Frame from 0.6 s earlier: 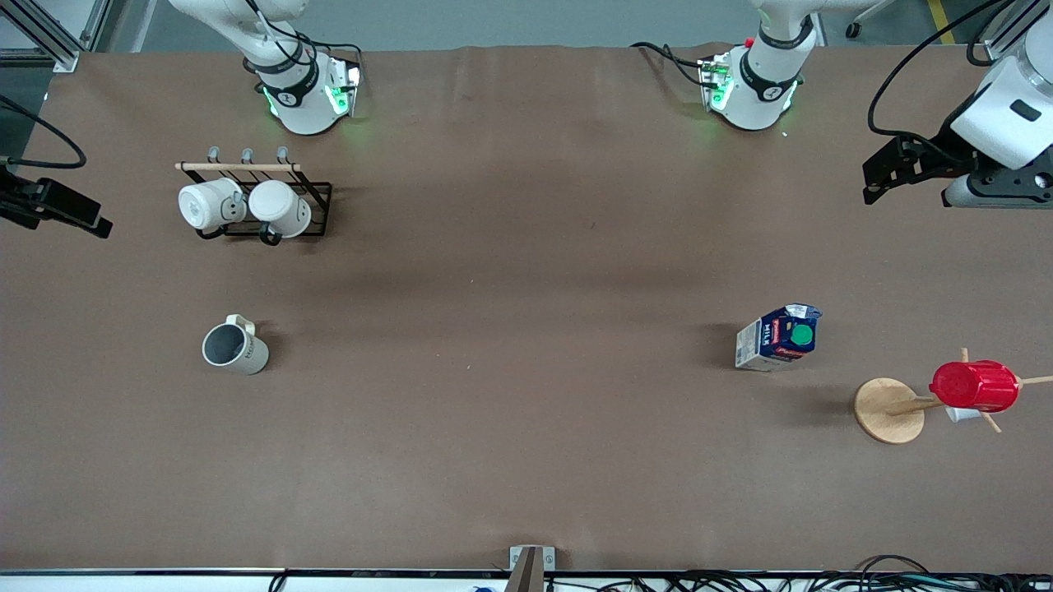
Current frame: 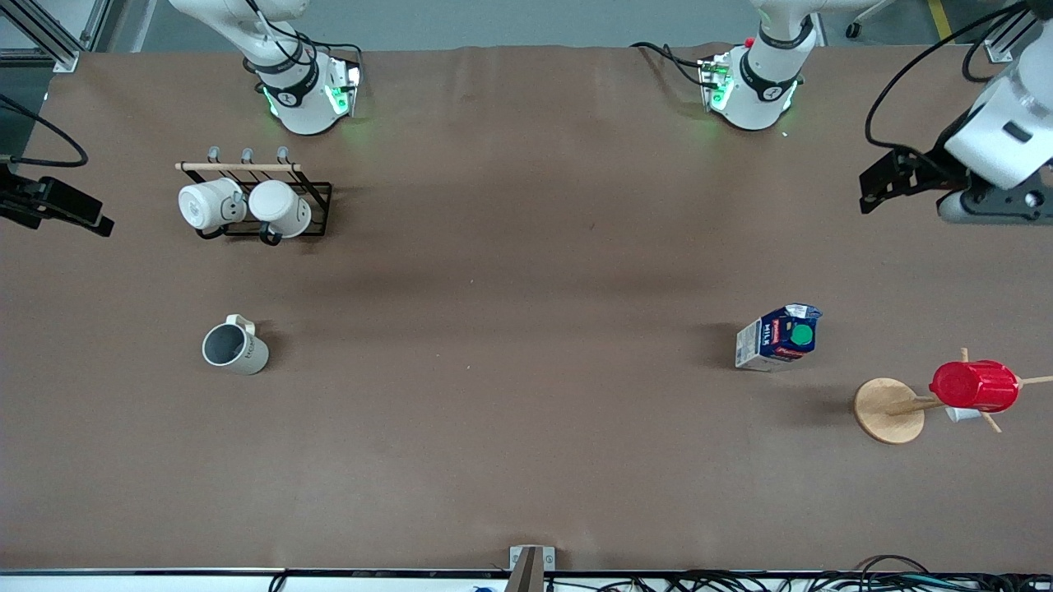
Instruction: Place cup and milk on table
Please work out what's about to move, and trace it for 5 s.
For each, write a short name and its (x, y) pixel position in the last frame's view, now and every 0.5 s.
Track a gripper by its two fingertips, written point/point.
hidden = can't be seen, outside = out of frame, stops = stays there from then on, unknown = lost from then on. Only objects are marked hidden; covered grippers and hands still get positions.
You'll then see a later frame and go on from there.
grey mug: (235, 345) (235, 345) (235, 345) (235, 345) (235, 344) (241, 327) (379, 314) (501, 303) (530, 304) stops
blue milk carton: (777, 337) (777, 337) (777, 337) (777, 337) (777, 338) (782, 345) (750, 341) (717, 337) (682, 335) (671, 335) (647, 331)
robot's left gripper: (862, 212)/(934, 213) (806, 290)/(864, 292) (779, 315)/(831, 318) (778, 327)/(819, 331) (785, 329)/(807, 331) (791, 335)/(811, 337) (760, 330)/(781, 330) (718, 324)/(740, 324) (685, 325)/(706, 324) (678, 326)/(698, 325) (659, 323)/(679, 322)
robot's right gripper: (42, 222)/(108, 229) (82, 284)/(138, 286) (154, 339)/(202, 336) (176, 349)/(219, 345) (203, 351)/(223, 350) (210, 331)/(212, 331) (374, 295)/(377, 295) (488, 299)/(491, 300) (513, 299)/(515, 300) (471, 298)/(508, 309) (262, 274)/(318, 297)

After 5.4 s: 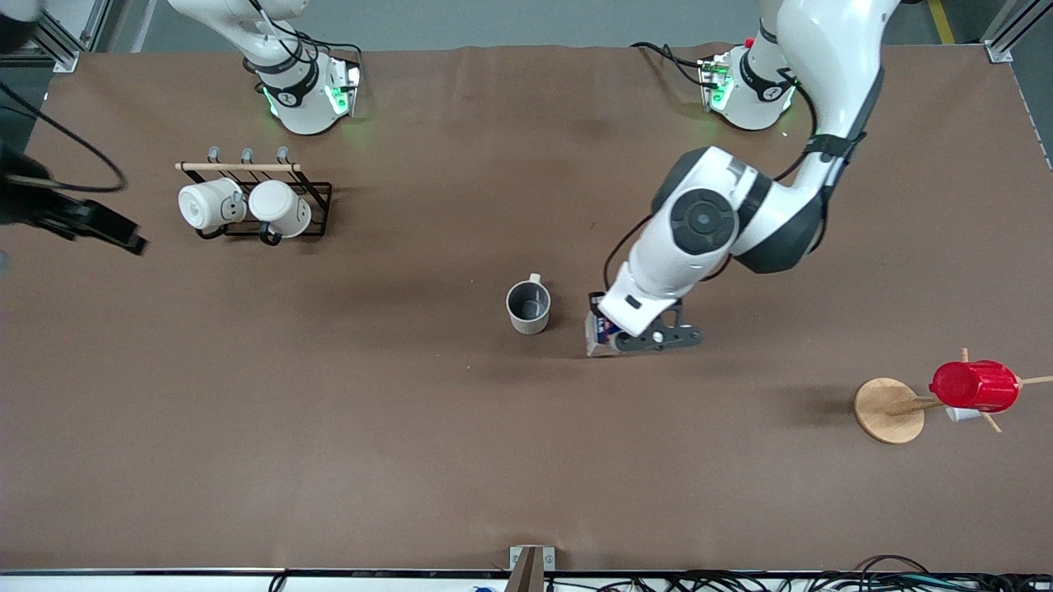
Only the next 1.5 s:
blue milk carton: (610, 326) (573, 309) stops
robot's left gripper: (613, 316)/(633, 314) (573, 304)/(592, 302) (567, 304)/(594, 300) (605, 332)/(659, 323)
robot's right gripper: (82, 236)/(144, 249) (36, 228)/(99, 236) stops

